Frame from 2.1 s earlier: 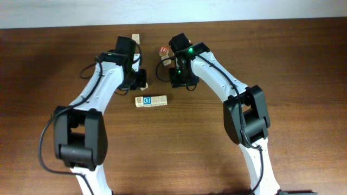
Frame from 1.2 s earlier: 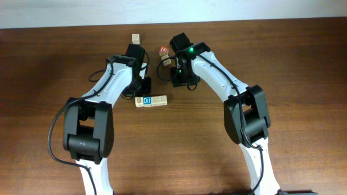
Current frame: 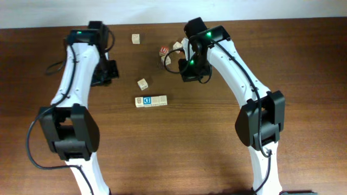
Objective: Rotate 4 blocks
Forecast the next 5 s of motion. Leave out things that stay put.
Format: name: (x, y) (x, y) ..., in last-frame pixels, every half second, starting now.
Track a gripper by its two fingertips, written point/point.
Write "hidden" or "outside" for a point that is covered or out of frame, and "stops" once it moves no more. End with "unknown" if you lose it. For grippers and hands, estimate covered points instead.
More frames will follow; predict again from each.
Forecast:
wooden block with red face: (163, 101) (163, 101) (163, 101) (163, 101) (163, 101) (163, 101) (162, 101) (162, 101) (160, 102) (158, 100) (156, 97)
robot's left gripper: (109, 85)/(109, 85) (111, 93)/(111, 93) (129, 100)/(129, 100) (132, 101)/(132, 101) (133, 102)/(133, 102) (134, 102)/(134, 102) (136, 102)/(136, 102) (135, 102)/(135, 102) (134, 102)/(134, 102) stops
robot's right gripper: (184, 80)/(185, 80) (190, 79)/(190, 79) (177, 94)/(177, 94) (171, 98)/(172, 98) (169, 101)/(169, 101) (168, 101)/(168, 101) (168, 101)/(168, 101) (166, 102)/(166, 102) (165, 103)/(165, 103) (164, 101)/(164, 101) (161, 97)/(161, 97)

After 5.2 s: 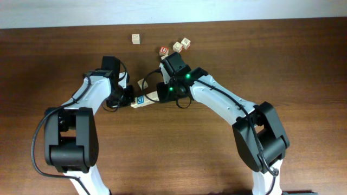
pale wooden block: (148, 99) (145, 98) (142, 97) (141, 97) (138, 97) (137, 97) stops
wooden block with red face: (155, 96) (149, 94) (145, 94) (142, 94) (138, 94) (137, 92) (134, 92) stops
robot's left gripper: (132, 103)/(132, 103) (131, 104)/(131, 104) (135, 105)/(135, 105) (127, 104)/(127, 104) (122, 104)/(122, 104) (122, 103)/(122, 103) (122, 103)/(122, 103) (122, 103)/(122, 103) (91, 64)/(96, 62) (72, 65)/(102, 56) (72, 65)/(101, 57)
robot's right gripper: (160, 97)/(160, 97) (155, 95)/(155, 95) (144, 96)/(144, 96) (142, 95)/(142, 95) (138, 95)/(139, 95) (136, 93)/(136, 93) (132, 94)/(134, 93) (130, 93)/(135, 91) (181, 51)/(207, 45) (259, 74)/(300, 69) (268, 60)/(309, 54)

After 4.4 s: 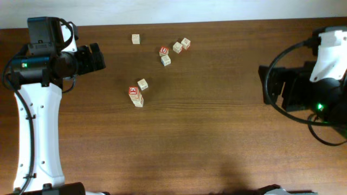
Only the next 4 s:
robot's left gripper: (72, 65)/(102, 56) (72, 65)/(102, 56) (72, 65)/(101, 57) (72, 65)/(101, 57) (68, 67)/(98, 59) (80, 113)/(112, 117) (81, 123)/(111, 124) stops
robot's right gripper: (257, 67)/(299, 63) (270, 54)/(312, 48) (248, 114)/(278, 109) (246, 118)/(275, 115) stops

